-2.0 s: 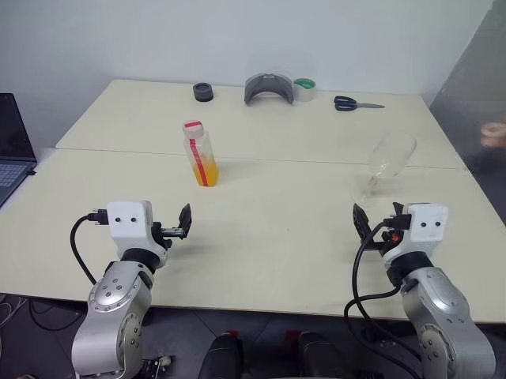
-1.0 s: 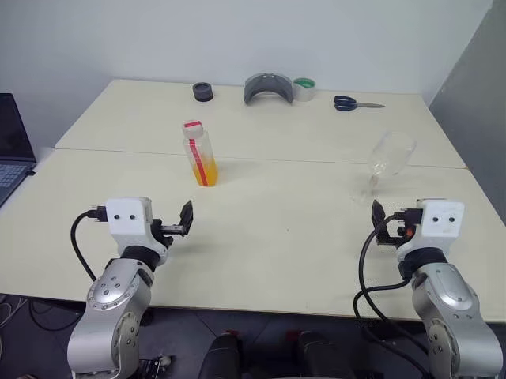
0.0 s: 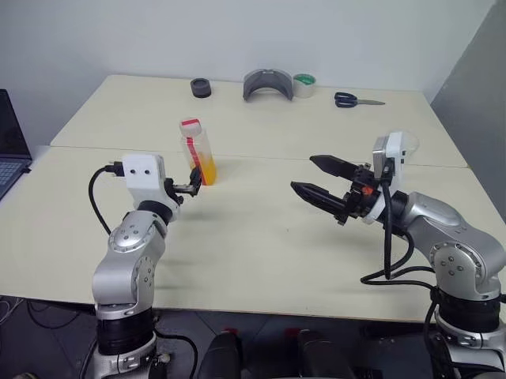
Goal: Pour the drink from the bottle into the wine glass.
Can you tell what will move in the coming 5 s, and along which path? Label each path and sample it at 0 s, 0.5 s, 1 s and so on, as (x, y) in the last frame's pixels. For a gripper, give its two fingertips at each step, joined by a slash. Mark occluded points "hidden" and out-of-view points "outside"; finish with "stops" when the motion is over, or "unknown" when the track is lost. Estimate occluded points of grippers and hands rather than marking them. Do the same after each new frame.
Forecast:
clear bottle with red stripe: (201, 156) (201, 156) (201, 156) (201, 156) (201, 156) (221, 158) (248, 164) (269, 172) (276, 176) (283, 181) (280, 188)
clear bottle cap with red stripe: (193, 129) (193, 129) (193, 129) (193, 129) (193, 129) (215, 129) (247, 133) (270, 141) (278, 145) (285, 149) (282, 156)
left gripper: (155, 165)/(198, 166) (166, 151)/(208, 152) (172, 143)/(212, 144) (180, 139)/(220, 141) (185, 137)/(219, 139) (210, 138)/(235, 142) (244, 141)/(266, 151) (270, 150)/(287, 163) (281, 155)/(296, 169) (293, 159)/(304, 175) (292, 167)/(302, 185)
right gripper: (290, 183)/(309, 158) (291, 175)/(312, 152) (291, 172)/(314, 149) (293, 167)/(317, 146) (295, 165)/(319, 145) (289, 162)/(314, 142) (280, 158)/(304, 136) (274, 148)/(294, 130) (272, 146)/(288, 132) (270, 144)/(281, 133) (283, 163)/(292, 142)

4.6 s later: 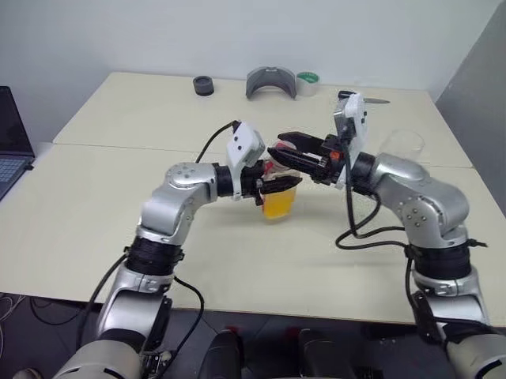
clear bottle with red stripe: (280, 184) (279, 189) (281, 192) (286, 187) (285, 185) (285, 188) (281, 205) (280, 198) stops
clear bottle cap with red stripe: (283, 152) (282, 157) (282, 161) (288, 156) (287, 154) (288, 156) (283, 171) (280, 163) stops
pink towel: hidden hidden hidden hidden hidden hidden hidden (403, 87) (404, 93) (404, 96) (403, 99)
left gripper: (291, 163)/(303, 179) (293, 168)/(302, 186) (295, 172)/(303, 190) (300, 169)/(309, 187) (299, 167)/(307, 185) (300, 169)/(309, 188) (300, 186)/(307, 209) (298, 178)/(306, 197) (297, 176)/(304, 196) (297, 177)/(304, 198) (296, 178)/(303, 200)
right gripper: (267, 148)/(277, 136) (287, 166)/(296, 143) (293, 176)/(304, 146) (254, 155)/(278, 131) (262, 148)/(277, 133) (264, 154)/(273, 135) (262, 183)/(251, 148) (279, 175)/(300, 142) (270, 172)/(288, 143) (266, 170)/(278, 145) (262, 167)/(267, 147)

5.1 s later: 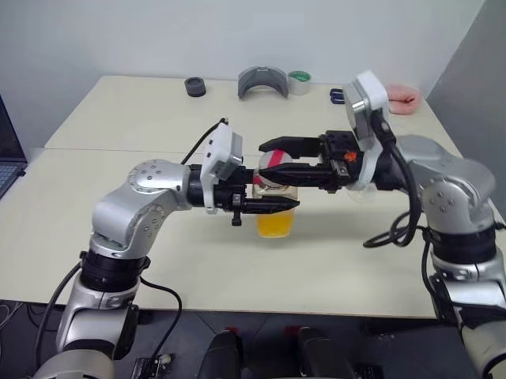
clear bottle with red stripe: (275, 197) (274, 193) (272, 188) stops
clear bottle cap with red stripe: (276, 164) (273, 158) (271, 153) (270, 149) (270, 151) (270, 154) (270, 154) (272, 154) (279, 134) (327, 175) (355, 231)
left gripper: (295, 181)/(300, 203) (291, 175)/(298, 195) (288, 169)/(296, 187) (285, 165)/(295, 183) (286, 167)/(295, 185) (286, 168)/(296, 187) stops
right gripper: (258, 171)/(259, 148) (258, 162)/(270, 136) (258, 152)/(282, 125) (257, 149)/(287, 120) (270, 151)/(298, 121) (284, 150)/(311, 119) (272, 158)/(296, 124) (257, 162)/(275, 132) (265, 134)/(278, 116) (314, 171)/(329, 162) (339, 220)/(364, 217)

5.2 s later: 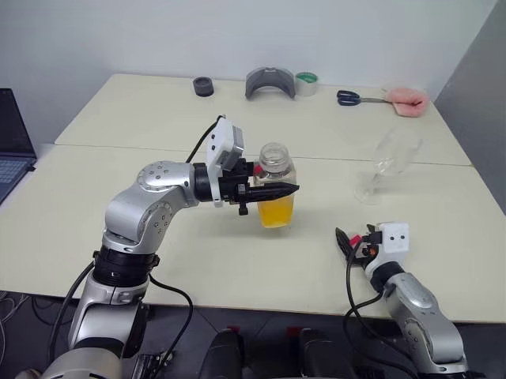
clear bottle with red stripe: (275, 186) (253, 171) (208, 160) (166, 156) (164, 160) (166, 160) (165, 159) (165, 159) (162, 159) (158, 161) (156, 161)
left gripper: (290, 168)/(300, 186) (260, 152)/(275, 167) (202, 142)/(225, 149) (148, 137)/(177, 138) (148, 142)/(176, 144) (149, 142)/(178, 144) (144, 141)/(183, 143) (136, 161)/(179, 164) (170, 184)/(205, 196) (230, 198)/(250, 228) (253, 198)/(268, 233)
right gripper: (336, 227)/(368, 224) (310, 221)/(333, 194) (288, 209)/(306, 174) (270, 197)/(284, 160) (268, 195)/(283, 159) (272, 192)/(290, 159) (270, 192)/(289, 160) (270, 203)/(289, 170) (297, 200)/(322, 179) (339, 186)/(372, 179) (355, 176)/(391, 174)

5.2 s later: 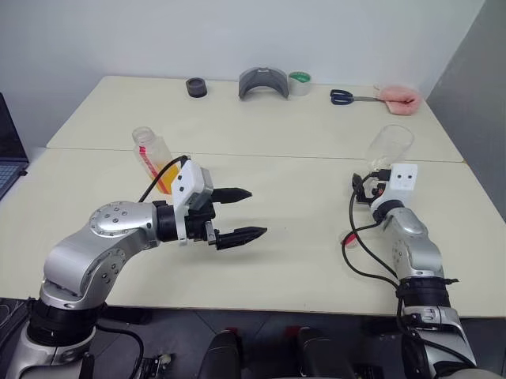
clear wine glass: (383, 161) (388, 159) (336, 160) (283, 165) (240, 168) (240, 168) (240, 168) (240, 168) (242, 168) (247, 168) (248, 167)
pink towel: (398, 99) (398, 99) (398, 99) (398, 99) (398, 99) (398, 99) (398, 99) (398, 99) (398, 99) (405, 100) (409, 101)
left gripper: (252, 194)/(267, 229) (255, 197)/(269, 232) (227, 208)/(248, 237) (192, 220)/(222, 240) (161, 228)/(198, 239) (137, 199)/(176, 205) (118, 175)/(157, 177) (115, 167)/(153, 171) (128, 162)/(164, 168) (139, 152)/(176, 159) (148, 149)/(180, 155)
right gripper: (354, 173)/(390, 171) (372, 169)/(380, 168) (323, 176)/(336, 169) (275, 186)/(293, 173) (249, 201)/(267, 183) (262, 202)/(279, 178) (272, 201)/(289, 173) (272, 193)/(290, 166) (272, 187)/(291, 160) (272, 185)/(292, 158) (271, 183)/(293, 157)

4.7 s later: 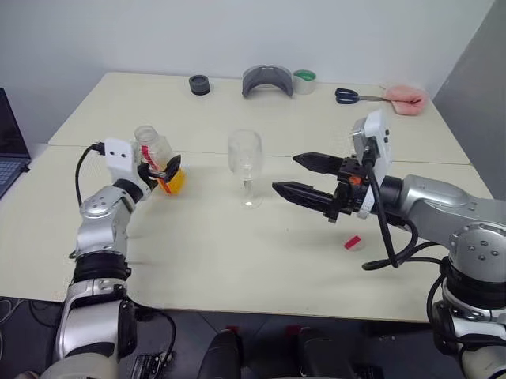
clear bottle with red stripe: (160, 160) (161, 160) (185, 123) (202, 106) (205, 112) (208, 108) (207, 106) (209, 102) (207, 97) (204, 93) (204, 92)
left gripper: (143, 148)/(180, 155) (152, 149)/(179, 155) (177, 109)/(205, 125) (194, 87)/(217, 113) (206, 89)/(213, 123) (221, 87)/(217, 123) (222, 85)/(216, 121) (226, 82)/(216, 118) (223, 79)/(213, 114) (221, 76)/(211, 112) (221, 76)/(210, 111)
right gripper: (272, 184)/(293, 157) (271, 182)/(293, 157) (274, 176)/(299, 150) (276, 169)/(304, 142) (275, 165)/(303, 137) stops

